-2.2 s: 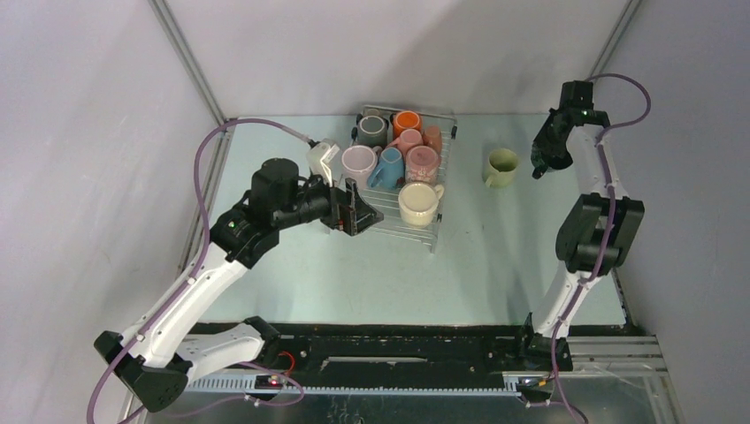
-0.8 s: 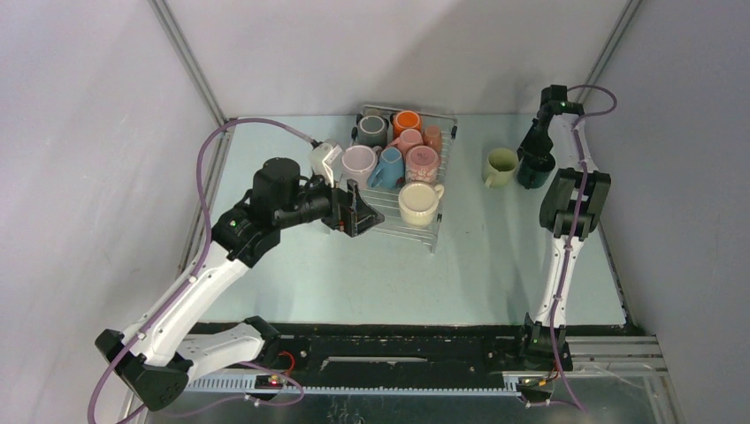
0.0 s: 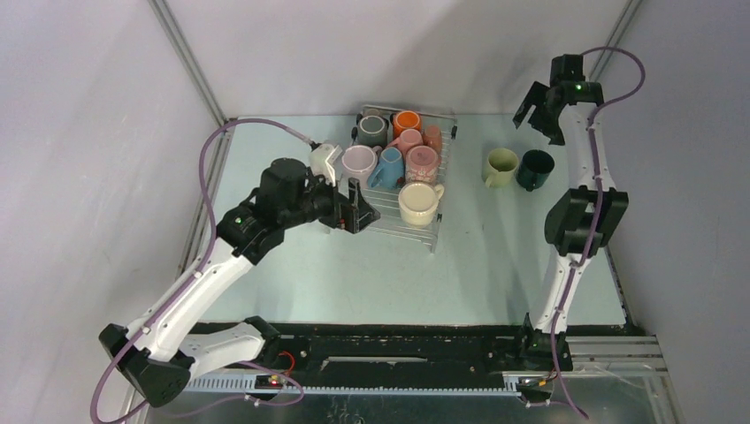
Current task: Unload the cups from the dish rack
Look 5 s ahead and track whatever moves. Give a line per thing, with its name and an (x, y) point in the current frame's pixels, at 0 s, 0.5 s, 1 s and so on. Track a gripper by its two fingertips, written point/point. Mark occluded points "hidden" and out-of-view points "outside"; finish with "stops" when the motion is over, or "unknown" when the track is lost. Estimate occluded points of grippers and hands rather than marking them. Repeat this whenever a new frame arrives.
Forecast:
robot's left gripper: (351, 203)/(379, 214) (352, 196)/(383, 202) (367, 173)/(394, 182) (367, 178)/(391, 188) (368, 178)/(391, 187) (369, 176)/(391, 185) (373, 186)/(388, 193) (374, 183)/(385, 187) (377, 186)/(385, 189) (382, 185)/(384, 186) (383, 184)/(385, 184)
robot's right gripper: (519, 127)/(549, 142) (481, 146)/(514, 156) (471, 166)/(503, 175) (464, 166)/(497, 173) (460, 171)/(493, 177) (458, 174)/(491, 180) (453, 175)/(486, 181) (452, 177)/(484, 183) stops

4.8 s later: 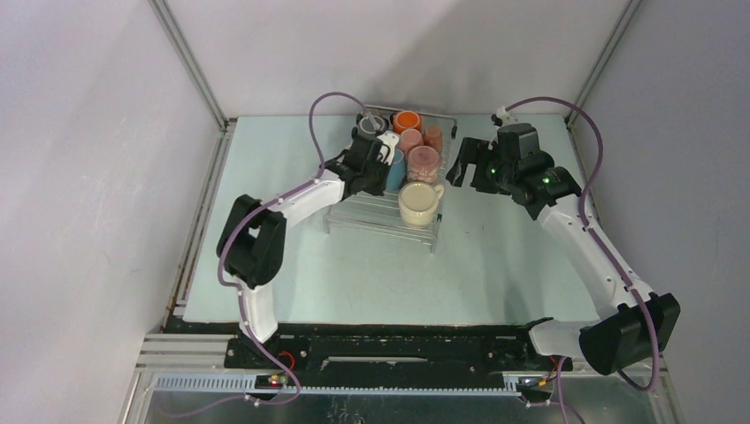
blue mug: (388, 169) (390, 162) (386, 157) (396, 148) (414, 131) (425, 126) (425, 132) (433, 142) (474, 155) (496, 188) (499, 193)
robot's left gripper: (383, 186)/(384, 187) (382, 178)/(383, 178) (375, 176)/(376, 177) (389, 170)/(390, 170) (411, 158)/(412, 158) (423, 154)/(423, 154) (423, 160)/(430, 155) (411, 171)/(426, 166) (389, 178)/(412, 178) (373, 181)/(400, 184) (365, 182)/(394, 187)
robot's right gripper: (448, 176)/(481, 181) (443, 176)/(475, 181) (430, 166)/(458, 172) (417, 159)/(436, 169) (427, 138)/(434, 149) (433, 126)/(433, 131) (431, 128)/(431, 128) (434, 141)/(434, 141) (471, 150)/(472, 151) (487, 183)/(488, 183) (488, 190)/(489, 190)

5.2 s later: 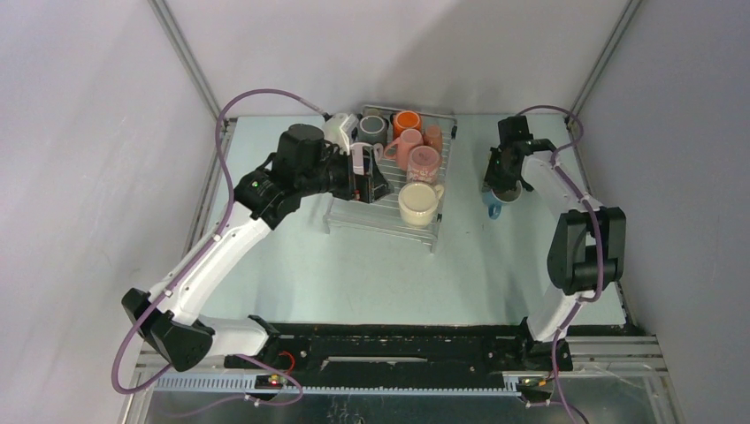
blue mug: (500, 196) (497, 197) (484, 197) (479, 197) stops
robot's left gripper: (364, 183)/(393, 188) (361, 184)/(390, 190) (360, 185)/(389, 191) (360, 185)/(390, 191) (360, 186)/(390, 192) (359, 186)/(389, 191) (360, 187)/(390, 192) (358, 190)/(390, 194) (377, 183)/(409, 190) (390, 183)/(420, 194) (401, 189)/(431, 202)
robot's right gripper: (488, 190)/(488, 190) (485, 191)/(485, 192) (471, 195)/(472, 195) (467, 197)/(468, 197) (466, 197)/(466, 197) (463, 197)/(467, 197) (458, 194)/(469, 194) (455, 182)/(477, 183) (454, 174)/(482, 176) (455, 175)/(485, 179) (468, 171)/(498, 177)

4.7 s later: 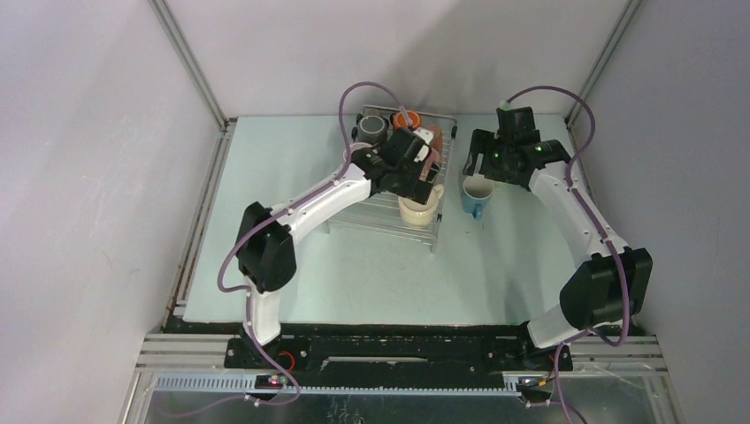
cream mug: (420, 204) (420, 204) (417, 204) (411, 202) (406, 200) (402, 198) (400, 197) (399, 197) stops
robot's left gripper: (396, 185)/(426, 197) (403, 190)/(433, 204) (402, 190)/(431, 205) (391, 189)/(419, 204) (383, 186)/(412, 200) (375, 184)/(404, 198) (369, 187)/(398, 199) (366, 188)/(396, 196) (367, 189)/(397, 191) (370, 190)/(398, 190) (363, 187)/(393, 187)
robot's right gripper: (466, 171)/(496, 177) (468, 171)/(498, 177) (465, 173)/(495, 179) (455, 174)/(482, 179) (450, 179)/(473, 183) (435, 184)/(456, 186) (429, 184)/(445, 185) (425, 184)/(439, 184) (420, 192)/(432, 192) (418, 204)/(429, 204) (422, 199)/(438, 198)

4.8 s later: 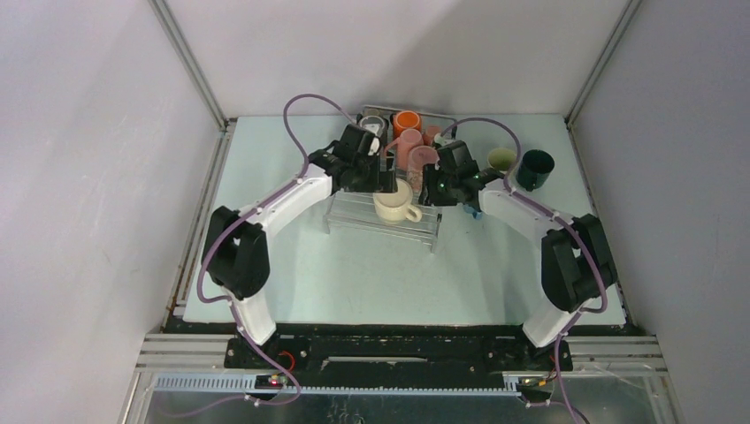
cream mug: (395, 200) (394, 200) (394, 200) (393, 200) (395, 198) (386, 184) (381, 166) (378, 148) stops
robot's left gripper: (366, 188)/(395, 188) (358, 179)/(388, 179) (351, 180)/(381, 180) (348, 180)/(378, 180) (340, 189)/(371, 188) (340, 187)/(366, 180) (349, 175)/(365, 161) (354, 155)/(359, 139) (364, 143)/(361, 129) (374, 138)/(373, 135) (378, 138)/(378, 137)
robot's right gripper: (420, 201)/(433, 201) (418, 207)/(437, 201) (405, 221)/(422, 211) (402, 220)/(411, 214) (404, 217)/(408, 214) (395, 210)/(399, 207) (386, 186)/(391, 185) (383, 169)/(387, 169) (377, 164)/(380, 165) (377, 166)/(378, 167) (378, 165)/(383, 170)

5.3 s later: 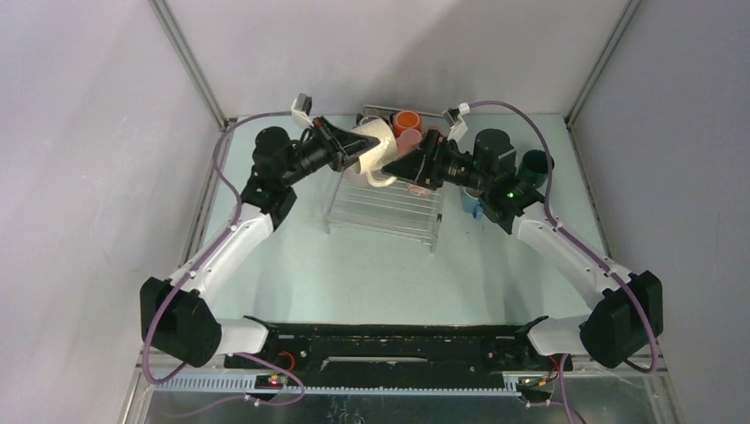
cream mug: (374, 148) (314, 175) (279, 197) (272, 207) (273, 210) stops
robot's left gripper: (377, 140)/(377, 140) (322, 163)/(322, 163) (292, 190)/(293, 189) (286, 204)/(287, 203) (290, 210)/(291, 210) (285, 210)/(296, 207) (279, 205)/(301, 199) (271, 192)/(301, 183) (266, 180)/(298, 172) (275, 167)/(308, 161) (282, 162)/(317, 157)
robot's right gripper: (384, 168)/(397, 174) (403, 185)/(429, 189) (414, 195)/(442, 198) (415, 199)/(444, 201) (414, 201)/(443, 202) (413, 201)/(443, 203) (410, 202)/(439, 203) (408, 202)/(439, 202) (407, 200)/(437, 201) (405, 197)/(436, 197) (405, 182)/(437, 183)

